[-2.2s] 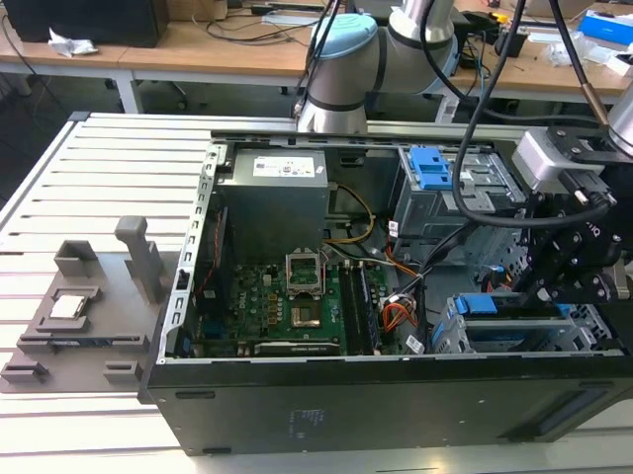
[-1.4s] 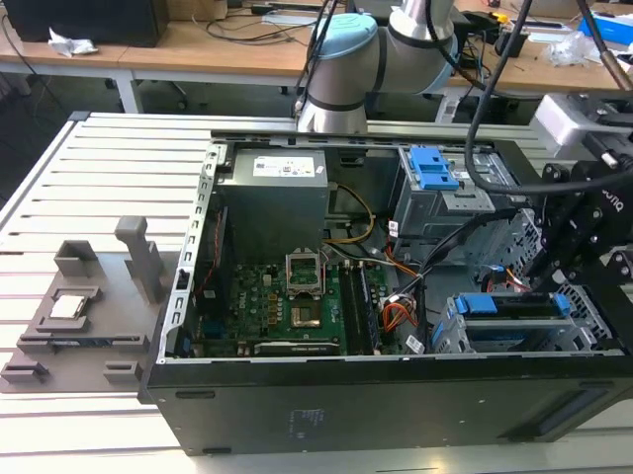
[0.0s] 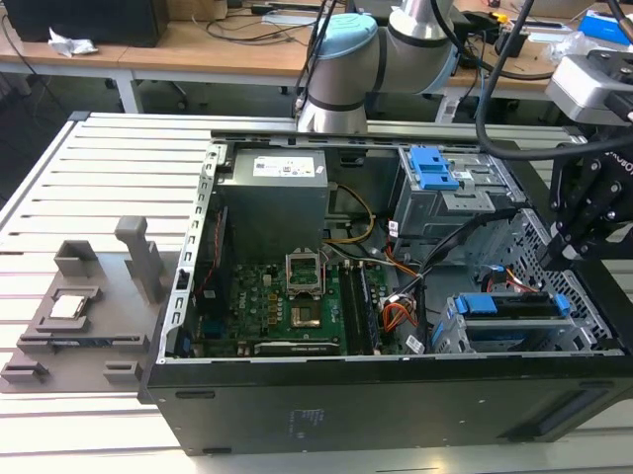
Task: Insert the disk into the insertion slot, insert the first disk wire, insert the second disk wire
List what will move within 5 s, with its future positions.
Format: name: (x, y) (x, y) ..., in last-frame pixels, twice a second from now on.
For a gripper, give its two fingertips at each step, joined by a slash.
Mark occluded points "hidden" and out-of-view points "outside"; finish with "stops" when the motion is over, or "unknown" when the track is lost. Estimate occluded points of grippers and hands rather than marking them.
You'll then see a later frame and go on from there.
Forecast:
gripper: (554, 260)/(554, 261) (554, 260)/(554, 261) (554, 260)/(555, 261) (554, 260)/(555, 260) (554, 260)/(555, 261) (548, 250)/(561, 271) (546, 248)/(559, 270) (536, 247)/(549, 269) (525, 248)/(538, 270) (515, 248)/(527, 270) (503, 249)/(515, 271)

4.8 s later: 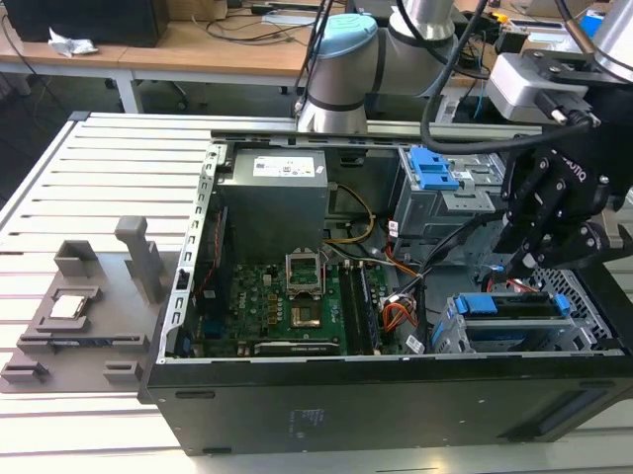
gripper: (507, 249)/(518, 271) (499, 248)/(511, 270) (495, 252)/(506, 274) (490, 250)/(501, 271) (488, 253)/(499, 273) (488, 259)/(499, 278) (488, 263)/(501, 282) (490, 263)/(503, 282) (493, 267)/(500, 278) (495, 271)/(497, 274) (498, 276)/(500, 280)

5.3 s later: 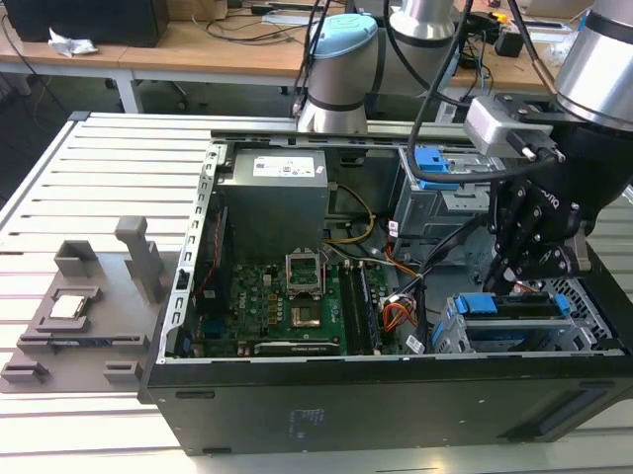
blue SATA data cable: (492, 285) (499, 287) (506, 289) stops
gripper: (499, 281)/(501, 285) (510, 287)/(512, 291) (512, 288)/(514, 292) stops

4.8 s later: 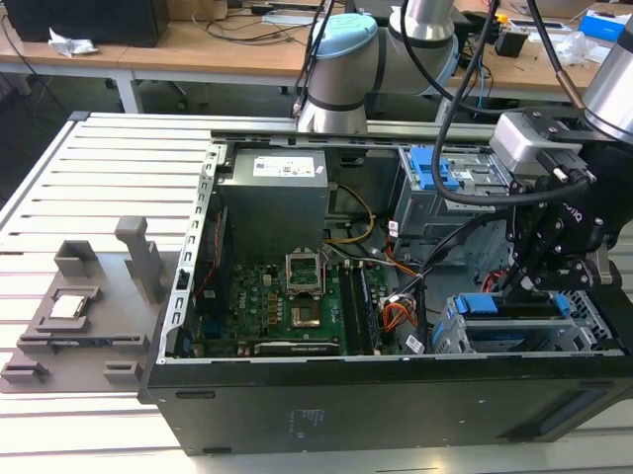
gripper: (515, 287)/(517, 291) (515, 286)/(517, 290) (515, 286)/(517, 290) (514, 287)/(517, 291) (514, 291)/(517, 295) (514, 292)/(517, 296) (514, 292)/(516, 296) (514, 293)/(516, 297) (512, 291)/(517, 299) (514, 282)/(523, 297) (521, 270)/(530, 285)

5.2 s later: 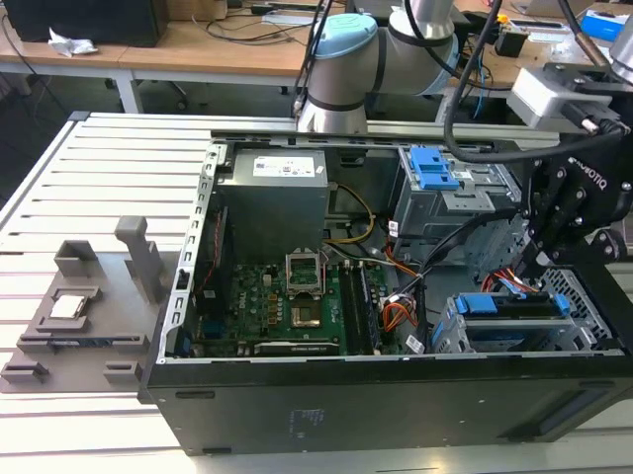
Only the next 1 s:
gripper: (526, 265)/(532, 275) (534, 260)/(535, 260) (536, 258)/(536, 258)

